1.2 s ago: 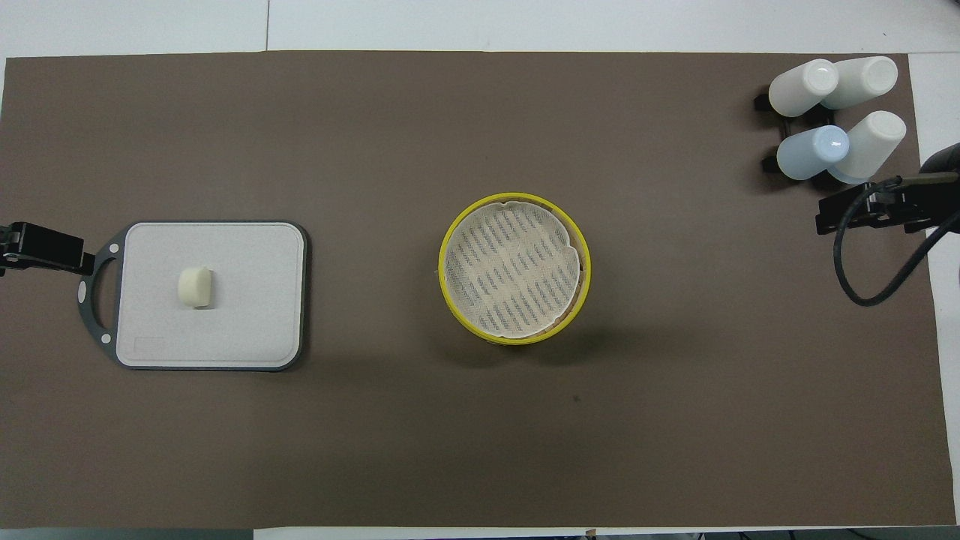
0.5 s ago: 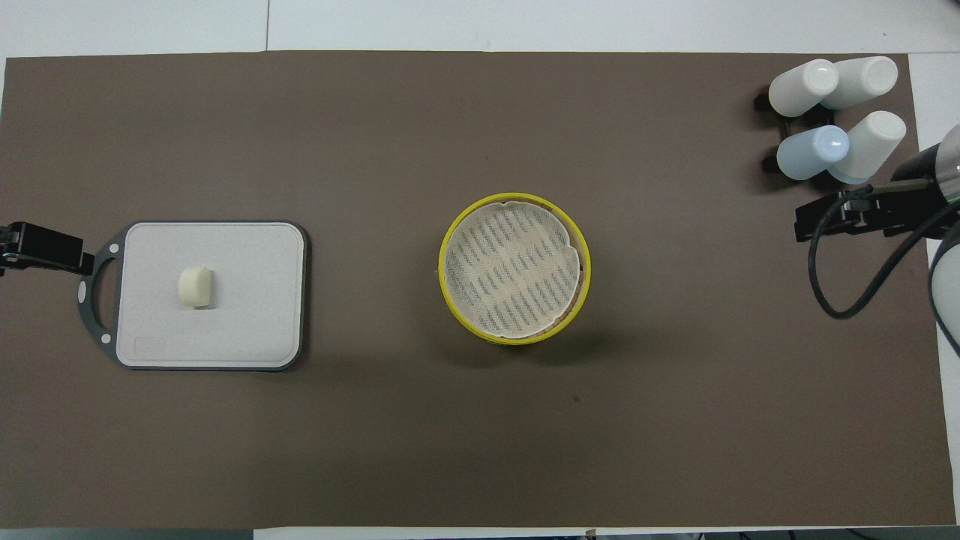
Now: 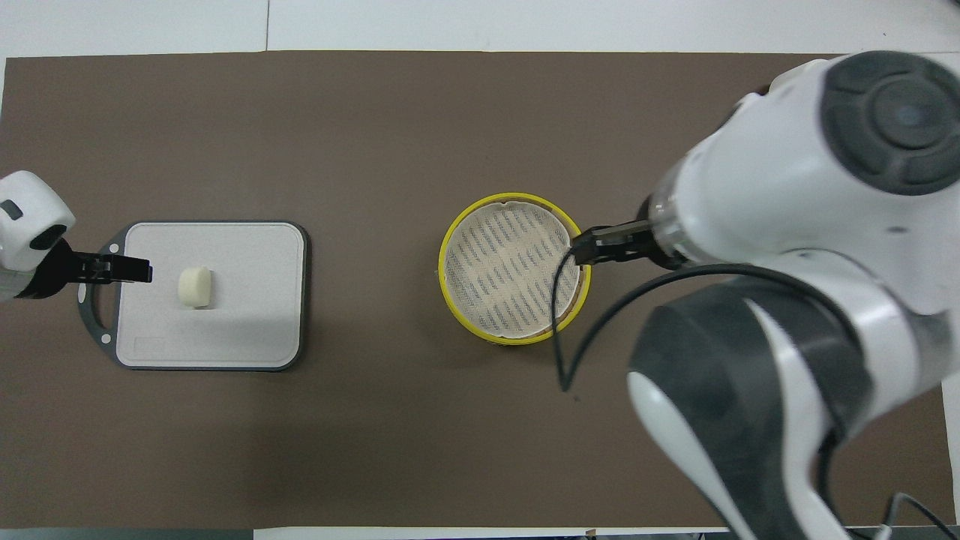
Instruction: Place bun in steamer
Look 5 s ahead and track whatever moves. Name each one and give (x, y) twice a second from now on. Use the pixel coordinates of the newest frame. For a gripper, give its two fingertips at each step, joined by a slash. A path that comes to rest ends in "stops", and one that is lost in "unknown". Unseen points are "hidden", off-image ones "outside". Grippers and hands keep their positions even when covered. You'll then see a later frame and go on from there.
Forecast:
small white bun: (195, 287) (195, 287) (195, 287) (195, 287) (273, 267) (391, 238) hidden hidden hidden (507, 262) hidden
yellow-rimmed steamer lid: (514, 268) (514, 268) (514, 268) (515, 268) (625, 240) (790, 200) (846, 187) (847, 189) (835, 186) (674, 180) (527, 251)
robot's left gripper: (141, 272)/(74, 272) (186, 277)/(128, 278) (209, 271)/(154, 271) (212, 276)/(176, 276) (209, 277)/(192, 277) (348, 206)/(331, 211) (517, 246)/(499, 251) (513, 251)/(495, 256) (526, 243)/(474, 260) (305, 214)/(231, 234) (101, 247)/(19, 250)
robot's right gripper: (674, 243)/(597, 254) (468, 255)/(406, 258) (467, 267)/(410, 270) (454, 273)/(434, 274) (510, 246)/(503, 247) (702, 222)/(696, 224) (750, 224)/(744, 227) (747, 226)/(741, 229) (738, 227)/(732, 230) (599, 206)/(593, 208) (454, 264)/(448, 266)

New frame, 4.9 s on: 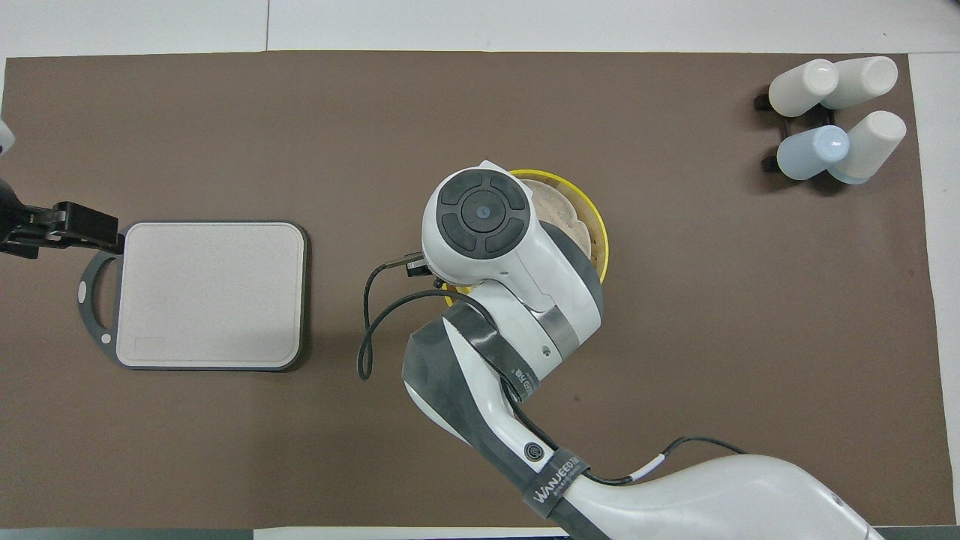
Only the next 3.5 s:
yellow-rimmed steamer lid: (528, 249) (521, 262) (513, 268) stops
robot's left gripper: (111, 244)/(29, 248) (83, 267)/outside (78, 275)/outside (99, 273)/(18, 273) (92, 265)/(10, 265) (96, 258)/(14, 256) (92, 257)/(9, 253) (90, 256)/(6, 252)
robot's right gripper: (455, 263)/(449, 264) (446, 278)/(440, 279) (443, 283)/(437, 284) (475, 267)/(427, 274) (680, 210)/(609, 216) (818, 231)/(737, 236) (824, 231)/(744, 236) (839, 232)/(760, 231)

